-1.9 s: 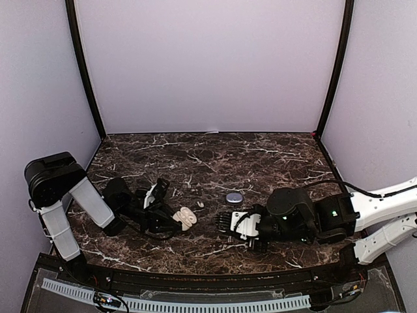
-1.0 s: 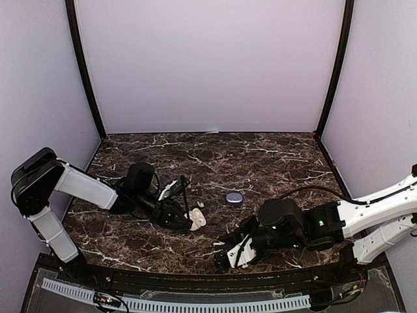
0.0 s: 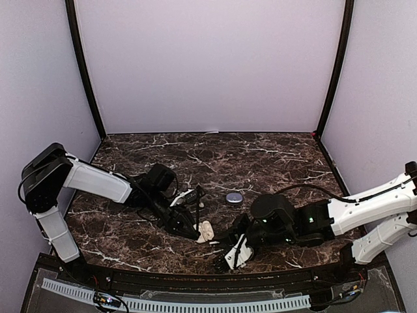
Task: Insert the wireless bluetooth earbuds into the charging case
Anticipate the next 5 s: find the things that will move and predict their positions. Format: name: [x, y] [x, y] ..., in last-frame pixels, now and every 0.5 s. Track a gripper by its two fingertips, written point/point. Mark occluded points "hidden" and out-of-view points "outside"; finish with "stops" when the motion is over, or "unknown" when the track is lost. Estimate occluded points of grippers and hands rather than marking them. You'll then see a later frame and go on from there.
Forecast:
white charging case: [205, 231] [205, 234] [205, 236] [205, 238] [204, 239] hidden hidden [201, 222] [198, 210] [195, 194] [196, 194]
first white earbud: [214, 243] [212, 242] [211, 242] [210, 243] hidden hidden hidden [201, 226] [200, 213] [199, 196] [199, 196]
robot's left gripper: [199, 236]/[197, 238] [199, 241]/[197, 242] [199, 241]/[197, 242] [200, 242]/[198, 244] [200, 243]/[198, 244] [200, 242]/[198, 244] [203, 236]/[200, 239] [201, 234]/[199, 238] [197, 203]/[197, 208] [196, 197]/[196, 203] [196, 197]/[196, 203]
robot's right gripper: [216, 244]/[214, 240] [212, 242]/[210, 238] [212, 243]/[210, 239] [212, 245]/[209, 241] [209, 247]/[206, 243] [209, 246]/[205, 240] [199, 235]/[196, 227] [211, 215]/[211, 201] [215, 188]/[217, 184] [207, 193]/[208, 192] [208, 190]/[208, 189]

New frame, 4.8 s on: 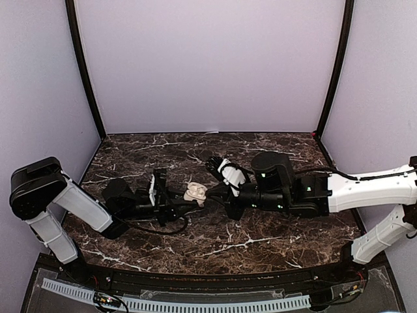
white charging case: [195, 194] [196, 194] [195, 196] [195, 197] [196, 197] [198, 198] [186, 191] [173, 184] [164, 180] stops
first white earbud: [199, 196] [199, 197] [198, 198] [199, 199] [199, 199] [201, 200] [189, 193] [176, 185] [167, 181] stops
robot's left gripper: [196, 197]/[196, 203] [196, 198]/[196, 203] [196, 200]/[197, 205] [196, 201]/[196, 207] [196, 201]/[196, 207] [198, 201]/[199, 207] [192, 200]/[192, 206] [167, 182]/[169, 186] [164, 187]/[167, 190] [161, 185]/[163, 188] [161, 185]/[163, 188]
robot's right gripper: [207, 193]/[207, 193] [206, 182]/[207, 182] [202, 192]/[202, 191] [206, 190]/[207, 189] [210, 186]/[214, 181] [203, 189]/[208, 185] [214, 192]/[218, 189] [214, 213]/[222, 205] [206, 218]/[215, 209] [208, 222]/[216, 212] [200, 215]/[207, 208]

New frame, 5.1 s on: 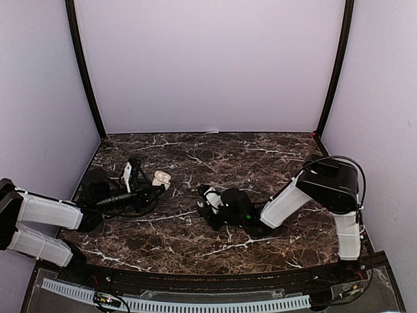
white charging case: [161, 180] [161, 180] [161, 180] [162, 182] [166, 187] [170, 193] [174, 200] [179, 209] [187, 221] [194, 221] [201, 218]
first white earbud: [165, 181] [165, 181] [165, 181] [166, 183] [169, 188] [174, 195] [178, 203] [182, 213] [189, 225] [195, 225] [202, 222]
second white earbud: [201, 204] [201, 204] [201, 205] [206, 206] [212, 207] [215, 211] [216, 217] [216, 222] [211, 224] stops
robot's left gripper: [161, 185]/[163, 188] [160, 185]/[163, 188] [161, 185]/[163, 188] [161, 187]/[163, 191] [164, 191]/[165, 195] [170, 198]/[171, 203] [174, 204]/[174, 210] [178, 212]/[178, 219] [186, 222]/[186, 229] [192, 221]/[192, 229] [199, 219]/[199, 226]
robot's right gripper: [200, 211]/[206, 205] [198, 207]/[203, 202] [200, 206]/[203, 203] [208, 209]/[210, 207] [215, 210]/[217, 208] [218, 210]/[219, 208] [219, 220]/[220, 218] [220, 227]/[221, 225] [215, 226]/[215, 224] [210, 223]/[210, 222] [215, 224]/[216, 223]

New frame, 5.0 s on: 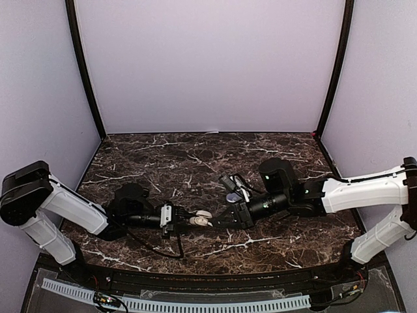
white charging case: [201, 218] [204, 217] [208, 217] [211, 218] stops
first white earbud: [201, 222] [205, 221] [207, 220] [209, 221] [210, 221] [211, 222] [212, 222] [212, 221] [212, 220] [212, 219] hidden
second white earbud: [210, 224] [212, 225] [210, 224] [210, 224] [213, 223] [216, 222] [216, 222] [218, 226] [224, 235] [229, 245] [229, 245]
robot's left gripper: [199, 218]/[199, 226] [203, 217]/[203, 225] [208, 218]/[208, 225] [212, 218]/[212, 225] stops
robot's right gripper: [214, 224]/[215, 223] [216, 226]/[218, 226] [212, 224]/[213, 223] [212, 225]/[213, 225] [216, 224]/[218, 224] [217, 217]/[218, 217] [216, 216]/[218, 217] [216, 218]/[218, 218] [218, 219]/[219, 219] [219, 214]/[221, 214] [230, 209]/[231, 206]

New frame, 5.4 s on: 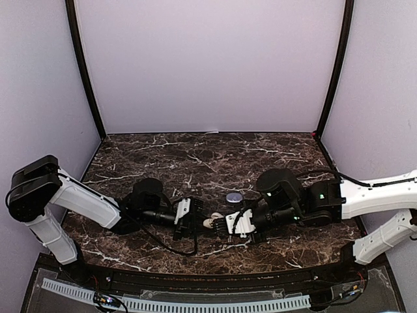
white charging case: [213, 220] hidden [200, 216] [187, 206] [185, 206] [185, 210] [188, 211] [192, 211] [197, 218] [199, 222] [199, 222]
first white earbud: hidden hidden hidden [190, 208] [188, 208] [188, 212] [191, 213] [195, 214] [200, 221] [202, 225] [202, 225]
robot's left gripper: [212, 223]/[212, 230] [210, 226]/[210, 232] [193, 219]/[193, 225] [185, 210]/[186, 215] [183, 211]/[184, 216] [183, 211]/[184, 217] [186, 216]/[186, 221] [192, 215]/[191, 221] [197, 223]/[196, 229] [198, 226]/[197, 232] [197, 226]/[197, 231]
robot's right gripper: [221, 232]/[220, 228] [217, 226]/[216, 222] [227, 242]/[227, 238] [229, 251]/[229, 248] [227, 250]/[228, 243] [228, 249]/[231, 237] [221, 245]/[224, 230] [210, 243]/[213, 229] [215, 229]/[219, 216] [230, 234]/[234, 222] [238, 244]/[242, 233]

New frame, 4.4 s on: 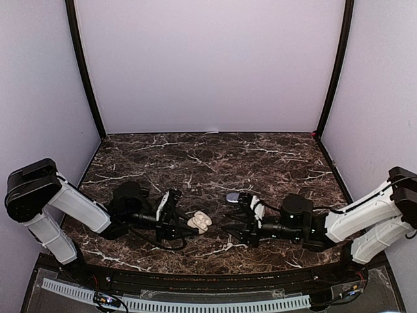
white charging case: [199, 222] [199, 222] [199, 222] [199, 221] [199, 220] [199, 219] [199, 219] [199, 220] [199, 220] [199, 222] [202, 230]
first white earbud: [202, 225] [202, 225] [202, 224] [202, 223] [203, 222] [203, 221] [202, 221] [202, 222] [202, 222] [202, 224] [205, 233]
robot's right gripper: [222, 228]/[226, 215] [238, 242]/[242, 231] [240, 247]/[244, 236] [237, 252]/[241, 241] [229, 249]/[232, 238] [226, 250]/[229, 238] [230, 251]/[231, 242] [228, 251]/[228, 245] [229, 253]/[229, 246] [231, 252]/[231, 249] [232, 247]/[233, 244]

